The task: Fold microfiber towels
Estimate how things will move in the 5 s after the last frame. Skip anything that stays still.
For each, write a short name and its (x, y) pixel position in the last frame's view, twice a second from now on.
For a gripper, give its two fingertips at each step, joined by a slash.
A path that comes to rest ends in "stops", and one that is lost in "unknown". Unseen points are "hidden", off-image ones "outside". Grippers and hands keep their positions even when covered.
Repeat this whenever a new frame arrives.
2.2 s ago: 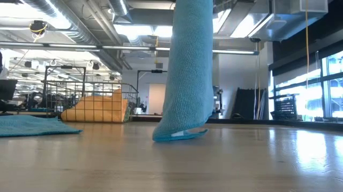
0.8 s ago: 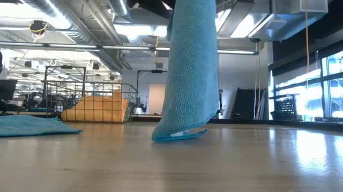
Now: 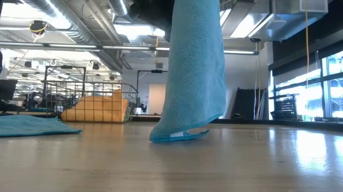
blue microfiber towel: (195, 68) (193, 68) (192, 66) (183, 64) (168, 65) (176, 82) (172, 70) (168, 59) (179, 78) (174, 98) (172, 109)
robot's left gripper: (169, 32)/(177, 27) (165, 29)/(166, 29) (143, 34)/(143, 34) (131, 22)/(131, 22) (127, 4)/(127, 4) (104, 22)/(104, 22) outside (110, 7)/(110, 7) (100, 6)/(100, 6) (102, 50)/(102, 50) (111, 73)/(111, 73)
robot's right gripper: outside outside outside outside (212, 2)/(212, 2) (236, 22)/(235, 23) outside outside (271, 7)/(270, 9) (257, 44)/(256, 46) (221, 69)/(221, 70)

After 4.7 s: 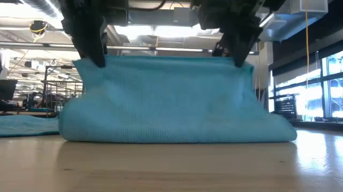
blue microfiber towel: (173, 107) (171, 111) (173, 114) (173, 117) (174, 117) (175, 117) (176, 117) (177, 117) (178, 123) (180, 128) (180, 128)
robot's left gripper: (101, 67)/(101, 67) (118, 75)/(118, 75) (125, 81)/(125, 81) (121, 93)/(121, 93) (123, 93)/(123, 93) (125, 94)/(125, 94) (125, 95)/(125, 95) (125, 95)/(125, 95) (124, 96)/(124, 95) (123, 83)/(124, 82) (115, 50)/(116, 46)
robot's right gripper: (240, 66)/(239, 67) (217, 72)/(217, 72) (211, 80)/(210, 81) (214, 91)/(214, 91) (214, 92)/(213, 92) (212, 93)/(212, 93) (213, 93)/(213, 93) (213, 94)/(213, 95) (214, 95)/(214, 96) (214, 79)/(215, 80) (220, 66)/(219, 69)

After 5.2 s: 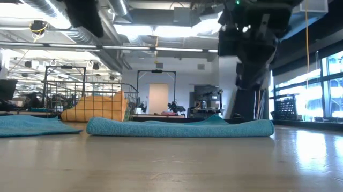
blue microfiber towel: (180, 128) (180, 128) (180, 128) (180, 128) (180, 128) (180, 128) (180, 128) (180, 128) (174, 118) (175, 109) (177, 106)
robot's left gripper: (102, 38)/(102, 34) (107, 32)/(107, 32) (110, 26)/(110, 25) (103, 10)/(103, 6) outside outside outside outside outside outside (61, 42)/(51, 36)
robot's right gripper: (243, 83)/(241, 87) (206, 64)/(206, 64) (211, 62)/(210, 65) (178, 42)/(177, 53) (110, 72)/(114, 81) (100, 112)/(111, 117) (91, 133)/(106, 134) (97, 136)/(108, 136) (107, 106)/(107, 106) (147, 70)/(147, 70) (147, 68)/(148, 68)

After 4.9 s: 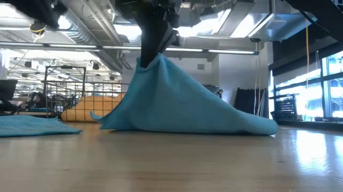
blue microfiber towel: (177, 106) (177, 104) (178, 99) (183, 96) (188, 89) (182, 45) (180, 96) (160, 114) (153, 113) stops
robot's left gripper: (57, 29)/(48, 23) (88, 75)/(74, 74) (113, 99)/(104, 102) (125, 98)/(120, 102) (122, 79)/(122, 79) outside (123, 40)/(123, 40) (132, 90)/(132, 90) (142, 79)/(142, 79) stops
robot's right gripper: (147, 67)/(147, 68) (144, 62)/(145, 63) (144, 50)/(145, 50) (157, 43)/(157, 44) (173, 30)/(173, 30) outside (183, 23)/(184, 24) (193, 101)/(192, 101) (185, 71)/(186, 72) (181, 77)/(178, 80) (176, 95)/(179, 95)

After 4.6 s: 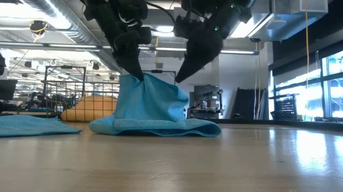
blue microfiber towel: (152, 112) (153, 111) (154, 111) (160, 110) (164, 106) (168, 112) (167, 118) (175, 122) (175, 122) (174, 122) (169, 123)
robot's left gripper: (142, 80)/(142, 80) (142, 79)/(142, 79) (142, 80)/(142, 80) (142, 80)/(142, 80) (143, 74)/(143, 74) (142, 88)/(142, 88) (130, 109)/(130, 109) (105, 113)/(104, 109) (108, 87)/(113, 82) (120, 37)/(126, 28) (118, 24)/(122, 13)
robot's right gripper: (178, 80)/(177, 82) (176, 96)/(180, 95) (176, 85)/(177, 85) (184, 90)/(184, 90) (195, 86)/(195, 86) (208, 102)/(208, 102) (221, 117)/(219, 118) (229, 107)/(225, 110) (208, 89)/(209, 94) (197, 106)/(209, 121) (190, 121)/(201, 136)

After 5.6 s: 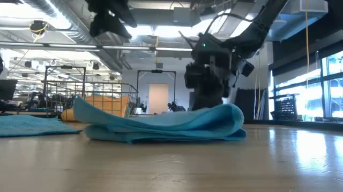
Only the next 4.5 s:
blue microfiber towel: (163, 124) (162, 111) (144, 95) (151, 92) (157, 85) (160, 84) (168, 82) (138, 76) (121, 75) (121, 79)
robot's left gripper: (131, 38)/(135, 28) (151, 44)/(155, 32) (160, 41)/(161, 27) (154, 38)/(152, 23) (159, 42)/(158, 30) (169, 46)/(170, 33) (171, 48)/(171, 48) (141, 53)/(141, 53) (118, 57)/(118, 57) (104, 70)/(104, 70)
robot's right gripper: (194, 115)/(194, 116) (172, 76)/(172, 76) (159, 48)/(158, 49) (162, 44)/(162, 45) (168, 31)/(167, 32) (173, 34)/(172, 35) (176, 33)/(175, 35) (178, 30)/(177, 35) (182, 19)/(181, 26) (182, 18)/(181, 25)

